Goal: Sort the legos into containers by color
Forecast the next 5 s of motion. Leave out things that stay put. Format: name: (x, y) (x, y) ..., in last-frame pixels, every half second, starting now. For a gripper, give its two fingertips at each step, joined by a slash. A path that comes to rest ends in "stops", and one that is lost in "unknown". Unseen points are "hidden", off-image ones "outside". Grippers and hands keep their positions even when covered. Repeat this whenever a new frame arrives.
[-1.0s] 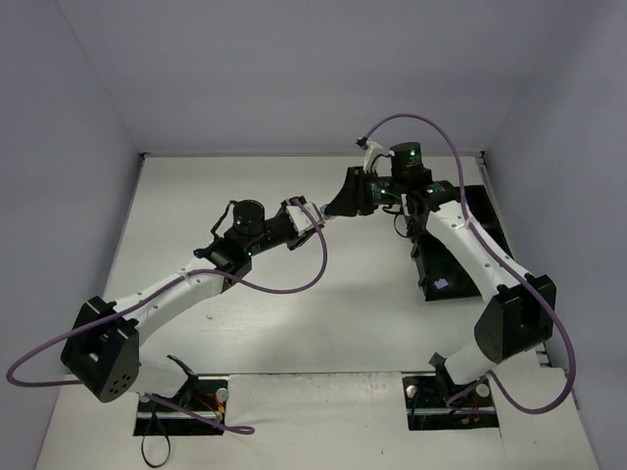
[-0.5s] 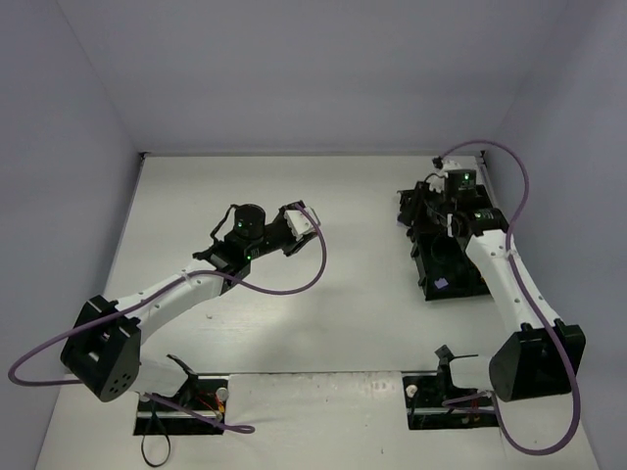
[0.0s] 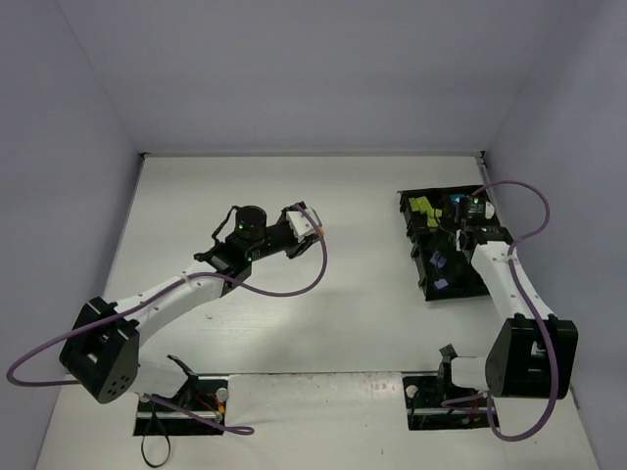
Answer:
orange lego brick: (319, 231) (324, 226) (329, 222) (332, 222) (331, 222) hidden hidden (481, 245) (481, 246) hidden hidden
robot's left gripper: (319, 225)/(323, 233) (323, 224)/(326, 232) (332, 218)/(335, 226) (334, 215)/(337, 223) (332, 212)/(338, 224) (302, 202)/(323, 224) (271, 217)/(298, 229) (252, 230)/(279, 242) (237, 247)/(266, 255) (209, 241)/(241, 244) (187, 251)/(220, 250)
robot's right gripper: (432, 250)/(447, 258) (406, 207)/(428, 215) (338, 208)/(356, 206) (321, 218)/(334, 215) (324, 217)/(329, 216) (408, 202)/(416, 204) (489, 226)/(497, 231) (479, 227)/(499, 241) (481, 194)/(516, 213) (444, 204)/(482, 210) (428, 225)/(466, 223)

